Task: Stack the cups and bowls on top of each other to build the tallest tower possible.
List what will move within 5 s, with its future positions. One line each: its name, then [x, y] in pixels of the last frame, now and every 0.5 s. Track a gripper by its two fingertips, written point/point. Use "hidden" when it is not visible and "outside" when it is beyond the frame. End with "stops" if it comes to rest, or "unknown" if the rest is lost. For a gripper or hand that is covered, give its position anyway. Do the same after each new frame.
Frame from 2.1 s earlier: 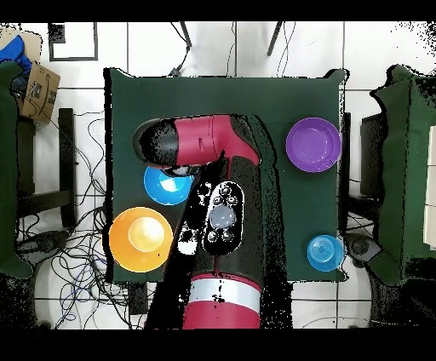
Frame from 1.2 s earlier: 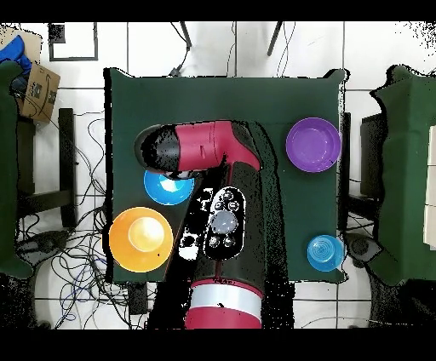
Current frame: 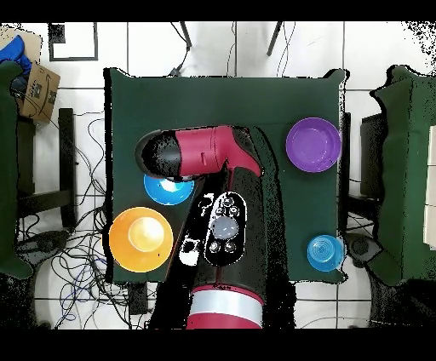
green bowl: hidden hidden hidden hidden hidden [226, 164] [230, 163] [232, 165] [233, 167] stops

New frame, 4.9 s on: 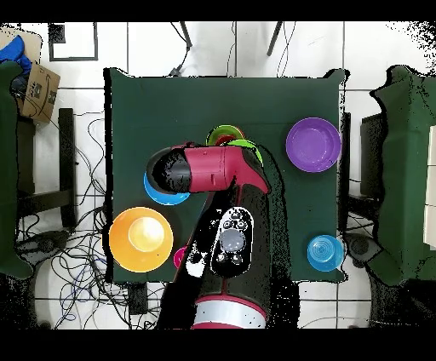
gripper: [216, 152]/[216, 152] [216, 155]/[216, 155] [215, 152]/[215, 152] [212, 147]/[212, 147] [209, 144]/[209, 144] [209, 144]/[209, 144] [209, 149]/[209, 149] [209, 157]/[209, 157] stops

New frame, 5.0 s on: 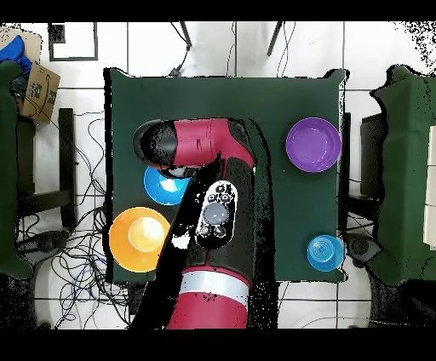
green bowl: [225, 167] [225, 166] [225, 157] [223, 148] [223, 148] [223, 149] [223, 150] [223, 150] [223, 151] [223, 153] [223, 156]
gripper: [209, 158]/[209, 158] [209, 157]/[209, 157] [209, 146]/[209, 146] [208, 135]/[208, 135] [208, 138]/[208, 138] [208, 141]/[208, 141] [208, 141]/[208, 141] [208, 141]/[208, 141] [208, 141]/[208, 141] [208, 144]/[208, 144] [209, 145]/[209, 145]

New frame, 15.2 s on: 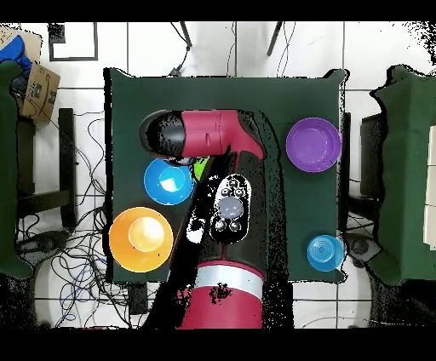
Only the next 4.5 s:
green bowl: [223, 161] [218, 161] [216, 161] [222, 158] [230, 154] [230, 154] [230, 154] [229, 153] [228, 148] [228, 141]
gripper: [204, 137]/[217, 143] [207, 138]/[219, 144] [204, 138]/[217, 144] [206, 140]/[213, 143] [210, 140]/[210, 140] [210, 140]/[210, 140] [210, 140]/[210, 140] [210, 142]/[210, 142] [208, 142]/[208, 142] [208, 135]/[208, 135]

